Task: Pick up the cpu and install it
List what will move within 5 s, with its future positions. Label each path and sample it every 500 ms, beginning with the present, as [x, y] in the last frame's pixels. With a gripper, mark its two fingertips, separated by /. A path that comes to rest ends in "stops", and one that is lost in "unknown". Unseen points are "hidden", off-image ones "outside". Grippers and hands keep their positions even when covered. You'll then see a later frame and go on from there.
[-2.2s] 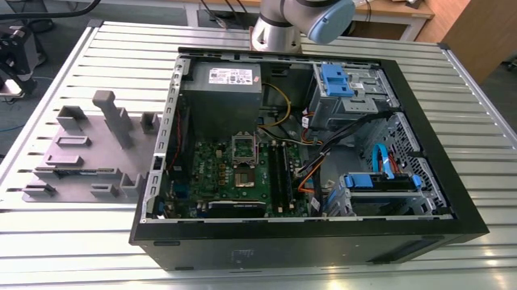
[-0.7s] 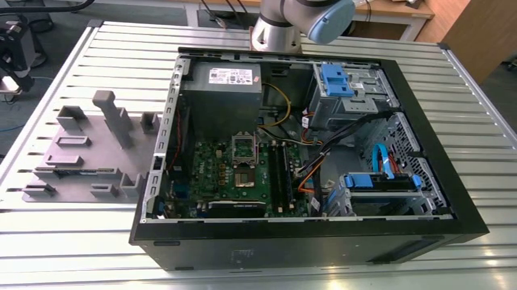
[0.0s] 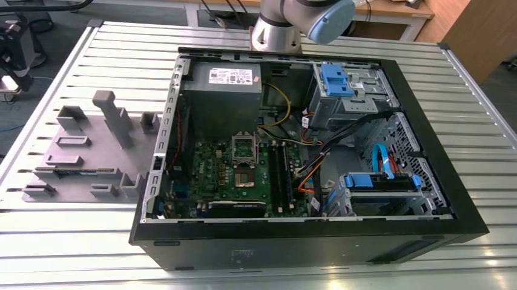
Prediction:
square silver CPU chip: [8, 84] [5, 80] [2, 77] [0, 76] [0, 75] [0, 74] [0, 73] [2, 73] [4, 73] stops
gripper: [36, 100]/[10, 100] [33, 97]/[6, 96] [31, 95]/[4, 94] [30, 93]/[3, 92] [29, 92]/[2, 91] [29, 92]/[2, 91] [30, 92]/[3, 91] [32, 92]/[5, 91] stops

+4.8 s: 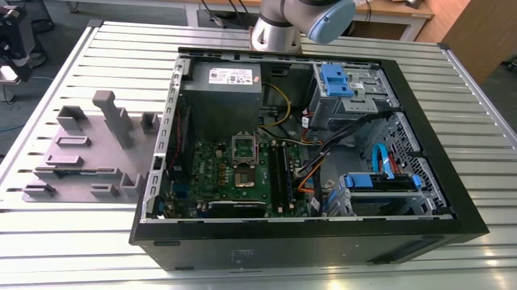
square silver CPU chip: [6, 73] [9, 74] [11, 74] [14, 74] [18, 74] [23, 74] [31, 75] [40, 75] [50, 76] [58, 77] [65, 77]
gripper: [36, 92]/[8, 91] [38, 92]/[10, 91] [40, 92]/[13, 91] [43, 92]/[16, 91] [45, 92]/[18, 91] [51, 92]/[24, 91] [58, 92]/[31, 91] [67, 92]/[40, 91] [75, 92]/[49, 91] [83, 92]/[57, 92] [90, 92]/[64, 92]

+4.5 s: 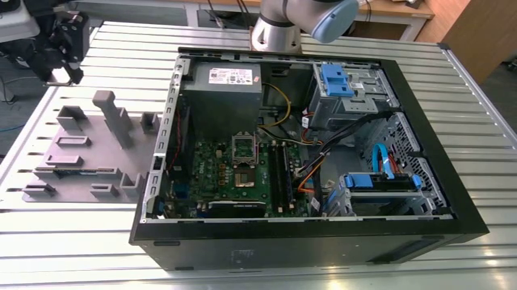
square silver CPU chip: [58, 77] [65, 77] [72, 77] [80, 78] [88, 78] [97, 79] [107, 79] [118, 80] [128, 81] [138, 81] [146, 81]
gripper: [83, 92]/[57, 92] [90, 92]/[64, 92] [97, 92]/[71, 92] [103, 93]/[77, 92] [110, 93]/[84, 92] [120, 93]/[94, 92] [129, 93]/[104, 92] [139, 93]/[114, 92] [149, 93]/[123, 92] [157, 93]/[132, 93] [165, 93]/[140, 93]

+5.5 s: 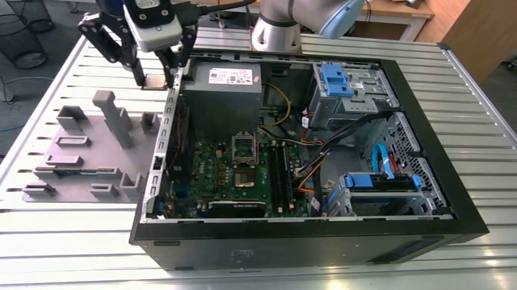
square silver CPU chip: [154, 81] [164, 82] [173, 82] [182, 82] [190, 83] [199, 83] [207, 83] [216, 83] [225, 84] [235, 84] [243, 85]
gripper: [172, 94]/[148, 93] [181, 94]/[156, 93] [189, 94]/[164, 93] [198, 94]/[174, 93] [206, 94]/[182, 93] [214, 93]/[190, 93] [222, 93]/[198, 93] [230, 93]/[206, 93] [239, 94]/[215, 93] [247, 94]/[224, 93] [256, 94]/[233, 93]

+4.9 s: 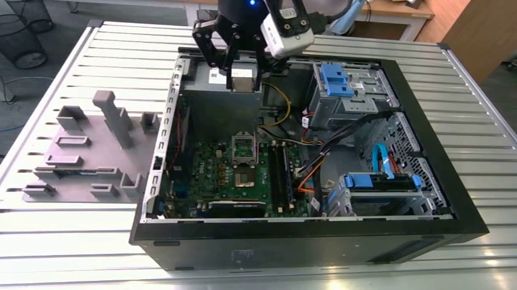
square silver CPU chip: [243, 85] [243, 86] [244, 88] [244, 90] [244, 92] [244, 97] [244, 103] [244, 108] [243, 114] [243, 118] [243, 122]
gripper: [255, 94]/[232, 93] [256, 94]/[233, 93] [256, 94]/[233, 93] [256, 96]/[233, 96] [256, 101]/[233, 100] [256, 106]/[233, 105] [256, 111]/[233, 111] [256, 117]/[233, 116] [256, 122]/[233, 121] [256, 126]/[234, 125] [256, 129]/[234, 129]

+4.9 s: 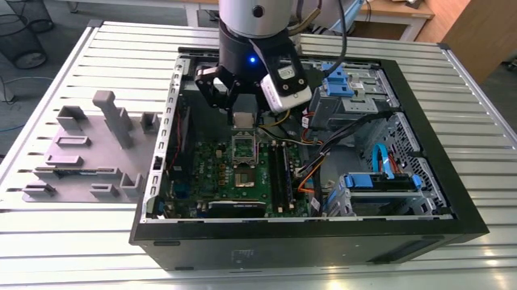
square silver CPU chip: [243, 121] [243, 125] [243, 128] [244, 130] [244, 132] [244, 133] [244, 134] [244, 135] [244, 136] stops
gripper: [256, 129]/[234, 128] [257, 133]/[234, 132] [257, 137]/[235, 136] [257, 139]/[235, 138] [257, 139]/[235, 139] [257, 140]/[235, 139] [257, 140]/[235, 140] [257, 143]/[235, 142] [257, 145]/[235, 145] [256, 147]/[235, 147] [256, 149]/[235, 149]

